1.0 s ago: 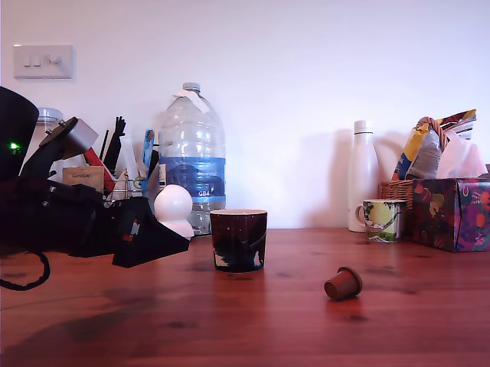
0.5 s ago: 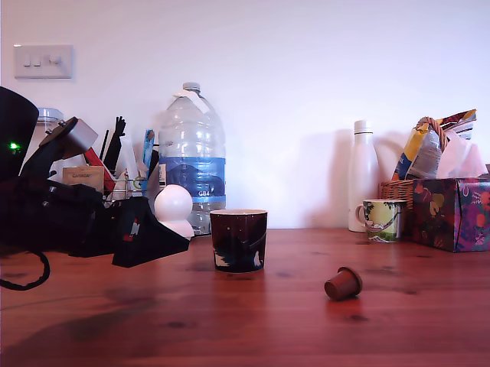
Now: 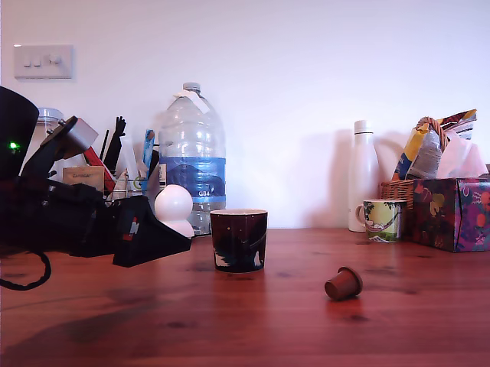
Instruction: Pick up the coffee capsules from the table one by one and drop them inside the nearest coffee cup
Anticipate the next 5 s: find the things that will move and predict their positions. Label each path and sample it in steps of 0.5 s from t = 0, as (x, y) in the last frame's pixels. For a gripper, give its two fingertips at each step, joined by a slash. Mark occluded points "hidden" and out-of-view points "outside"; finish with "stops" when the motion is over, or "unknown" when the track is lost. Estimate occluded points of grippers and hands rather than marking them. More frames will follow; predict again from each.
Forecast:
brown coffee capsule: (344, 284) (344, 284) (344, 284) (344, 284) (344, 284) (344, 284) (344, 284) hidden hidden (344, 269) (331, 201)
gripper: (158, 244)/(188, 245) (192, 229)/(218, 228) (251, 251)/(281, 254) (252, 251)/(285, 255) (307, 223)/(345, 226) (329, 242)/(369, 247) (339, 264)/(379, 269) (338, 287)/(379, 293) (345, 290)/(363, 292) (345, 290)/(360, 292) (338, 195)/(351, 192)

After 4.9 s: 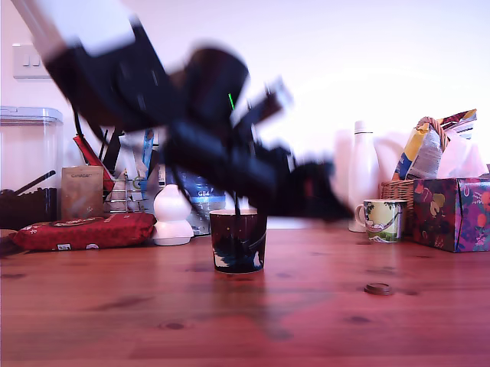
brown coffee capsule: (336, 209) (312, 168) (249, 168) (202, 169) (220, 156) (231, 162) (234, 182) (237, 205) hidden hidden hidden
gripper: (340, 218)/(353, 217) (295, 178)/(306, 175) (213, 180)/(221, 177) (202, 177)/(211, 175) (223, 145)/(233, 143) (230, 185)/(240, 182) (235, 195)/(245, 193) (235, 196)/(246, 194) (229, 196)/(256, 190) (247, 184)/(256, 182) (238, 139)/(238, 139)

